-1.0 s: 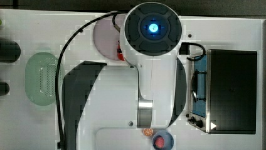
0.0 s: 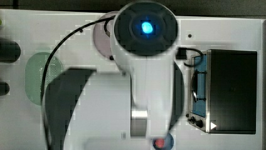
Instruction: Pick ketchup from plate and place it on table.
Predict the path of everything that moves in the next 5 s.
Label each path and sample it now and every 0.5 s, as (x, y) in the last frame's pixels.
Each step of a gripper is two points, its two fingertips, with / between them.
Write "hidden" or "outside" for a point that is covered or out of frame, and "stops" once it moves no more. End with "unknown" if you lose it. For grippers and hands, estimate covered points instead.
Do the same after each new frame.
red ketchup bottle: hidden hidden hidden hidden hidden (126, 39) (126, 36) (130, 29) (136, 23) (147, 54) (149, 76)
gripper: (146, 78)/(124, 58) (142, 65)/(122, 53) (141, 50)/(121, 44) (137, 48)/(119, 46) (134, 47)/(117, 45) (132, 50)/(117, 49) (130, 45)/(118, 44) (131, 39)/(118, 38) (139, 42)/(123, 38) (151, 71)/(135, 65) (150, 87)/(138, 81)

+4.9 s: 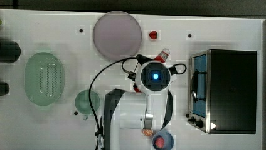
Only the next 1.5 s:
red ketchup bottle: (150, 73) (145, 83) hidden hidden
gripper: (152, 85)/(138, 79) (149, 93)/(134, 87) (150, 90)/(133, 82) (158, 75)/(138, 60)

